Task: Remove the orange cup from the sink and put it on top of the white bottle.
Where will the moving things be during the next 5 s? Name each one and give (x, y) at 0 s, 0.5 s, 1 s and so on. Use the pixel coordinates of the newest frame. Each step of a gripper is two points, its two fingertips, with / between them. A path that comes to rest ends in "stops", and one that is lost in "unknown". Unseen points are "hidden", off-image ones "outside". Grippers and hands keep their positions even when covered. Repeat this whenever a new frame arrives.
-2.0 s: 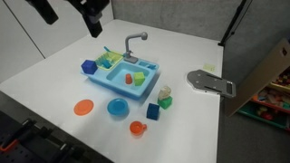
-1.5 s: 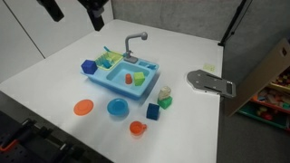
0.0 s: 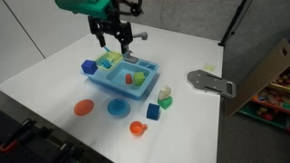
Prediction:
small orange cup: (129, 79) (129, 79) (129, 79) (129, 79) (129, 79) (129, 79) (128, 79) (128, 78) (127, 76) (126, 70) (127, 66)
gripper: (123, 53)/(104, 47) (128, 69)/(111, 63) (128, 73)/(113, 66) (126, 74)/(111, 68) (129, 73)/(115, 68) (131, 77)/(118, 73) (132, 79)/(119, 74) (133, 78)/(121, 74) (132, 77)/(126, 75) (132, 70)/(126, 68) (128, 65)/(122, 63)

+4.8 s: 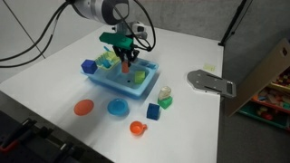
small orange cup: (125, 67) (130, 65) (143, 69) (156, 75) (166, 79) (168, 80) (167, 81) (166, 83) (167, 86) stops
gripper: (129, 66)/(124, 64) (132, 64)/(126, 61) (148, 69)/(141, 66) (163, 74)/(157, 71) (172, 79)/(166, 75) (173, 80)/(167, 76) (172, 80)/(166, 76) (172, 82)/(166, 78) (173, 85)/(163, 77) (174, 83)/(159, 72) (171, 73)/(155, 64)

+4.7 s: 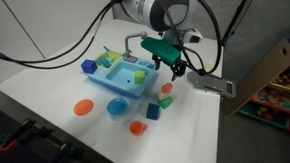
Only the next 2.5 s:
gripper: (173, 80)/(158, 70) (169, 69)/(153, 60) (155, 57)/(137, 50) (131, 42)/(111, 37) (107, 20)/(83, 17) outside

